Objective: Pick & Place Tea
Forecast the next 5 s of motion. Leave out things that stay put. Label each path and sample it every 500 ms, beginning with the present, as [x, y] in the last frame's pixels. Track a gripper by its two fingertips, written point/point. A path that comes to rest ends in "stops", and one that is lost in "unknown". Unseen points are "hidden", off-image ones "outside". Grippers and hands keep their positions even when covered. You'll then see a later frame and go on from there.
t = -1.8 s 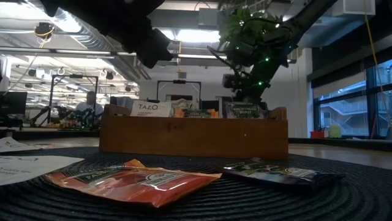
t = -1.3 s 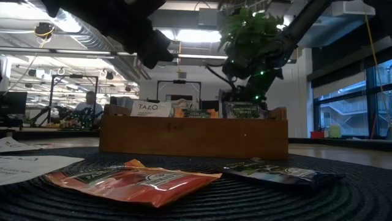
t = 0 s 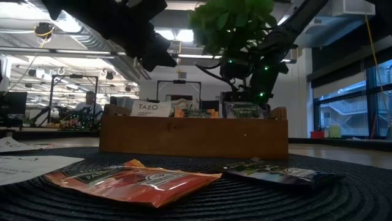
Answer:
small leafy green tree: [234, 29] [242, 32] [245, 33] [246, 39] [251, 43] [259, 48] stops
robot's left gripper: [174, 63]/[175, 64] [174, 63]/[175, 64] [174, 63]/[175, 64] [174, 63]/[175, 64] [174, 63]/[175, 64] [174, 63]/[175, 64] [175, 63]/[176, 64] [182, 64]/[183, 65] [182, 64]/[183, 65] [185, 69]/[186, 70] [186, 70]/[186, 70]
robot's right gripper: [241, 151]/[241, 151] [242, 143]/[242, 143] [243, 142]/[243, 142] [242, 135]/[242, 135] [241, 130]/[241, 130] [244, 131]/[244, 131] [256, 105]/[256, 105] [266, 70]/[266, 70] [271, 112]/[270, 106] [263, 133]/[263, 131] [277, 155]/[276, 153]

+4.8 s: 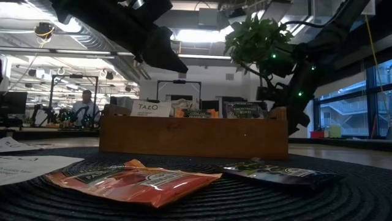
white and orange Tazo tea packet: hidden hidden hidden hidden [287, 131] [262, 85] [246, 17] [242, 34] [238, 52] [235, 69] [228, 71]
robot's left gripper: [185, 69]/[186, 70] [186, 69]/[187, 70] [185, 70]/[186, 70] [186, 70]/[187, 70] [187, 70]/[188, 70] [190, 64]/[192, 64] [201, 49]/[202, 49] [205, 43]/[206, 43] [200, 51]/[203, 51] [193, 41]/[198, 45] [198, 38]/[200, 49]
robot's right gripper: [268, 150]/[267, 147] [277, 155]/[276, 153] [277, 155]/[277, 154] [291, 147]/[291, 147] [295, 135]/[295, 135] [272, 79]/[272, 79] [259, 12]/[259, 12] [251, 12]/[251, 12] [258, 44]/[258, 44] [244, 66]/[244, 66] [234, 70]/[234, 70]

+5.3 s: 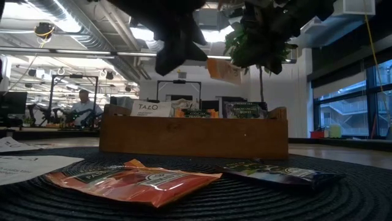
white and orange Tazo tea packet: [224, 71] [221, 71] [217, 71] [213, 70] [207, 65] [214, 52] [219, 45] [219, 46] [217, 49] [214, 55] [211, 61]
robot's left gripper: [206, 43]/[206, 57] [216, 51]/[215, 65] [213, 59]/[213, 67] [213, 64]/[213, 64] [202, 62]/[202, 62] [210, 55]/[210, 55] [215, 43]/[215, 42] [215, 43]/[216, 42] [212, 40]/[212, 38] stops
robot's right gripper: [232, 68]/[232, 68] [227, 74]/[227, 74] [224, 66]/[224, 66] [224, 65]/[224, 66] [224, 33]/[221, 41] [229, 17]/[222, 25] [220, 26]/[217, 33] [218, 31]/[218, 31] [219, 34]/[219, 34] [212, 42]/[212, 42] [210, 45]/[210, 45]

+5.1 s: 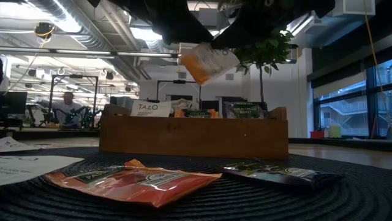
white and orange Tazo tea packet: [210, 63] [211, 64] [191, 58] [154, 51] [154, 72] [153, 93] [153, 114] [150, 118] [148, 122] stops
robot's left gripper: [211, 41]/[212, 39] [211, 43]/[211, 43] [192, 38]/[192, 38] [150, 35]/[150, 35] [159, 64]/[159, 64] [159, 85]/[159, 84] [159, 88]/[160, 85] [163, 60]/[165, 53] [169, 80]/[172, 76] [171, 104]/[175, 103] [172, 132]/[176, 132]
robot's right gripper: [210, 46]/[210, 46] [211, 46]/[211, 47] [224, 20]/[221, 27] [227, 16]/[223, 26] [221, 22]/[218, 31] [222, 24]/[219, 32] [222, 24]/[219, 33] [226, 30]/[222, 38] stops

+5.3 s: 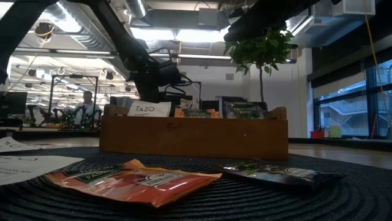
robot's left gripper: [165, 139]/[169, 139] [148, 146]/[152, 147] [126, 146]/[129, 148] [89, 139]/[90, 144] [127, 113]/[131, 115] [122, 143]/[127, 143] [96, 149]/[100, 150] [66, 139]/[70, 140] [66, 130]/[70, 131] [48, 143]/[53, 146] [45, 146]/[50, 148]
robot's right gripper: [227, 33]/[223, 40] [228, 34]/[224, 42] [236, 47]/[232, 54] [236, 47]/[232, 54] [235, 45]/[231, 52] [237, 48]/[233, 55] [234, 66]/[230, 71] [228, 61]/[224, 66] stops

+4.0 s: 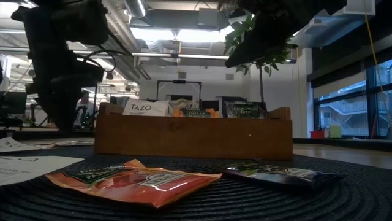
dark foil tea packet: [73, 144] [73, 144] [73, 144] [73, 143] [71, 143] [95, 119] [144, 56] hidden hidden hidden hidden
robot's left gripper: [66, 130]/[70, 131] [48, 143]/[53, 146] [45, 146]/[50, 148] [37, 149]/[42, 151] [39, 150]/[42, 150] [57, 127]/[57, 127] [147, 69]/[147, 69] outside outside outside outside
robot's right gripper: [228, 61]/[224, 66] [228, 61]/[225, 66] [228, 61]/[225, 66] [228, 61]/[225, 66] [228, 61]/[225, 66] [229, 62]/[225, 67] [217, 43]/[215, 51] outside outside outside outside

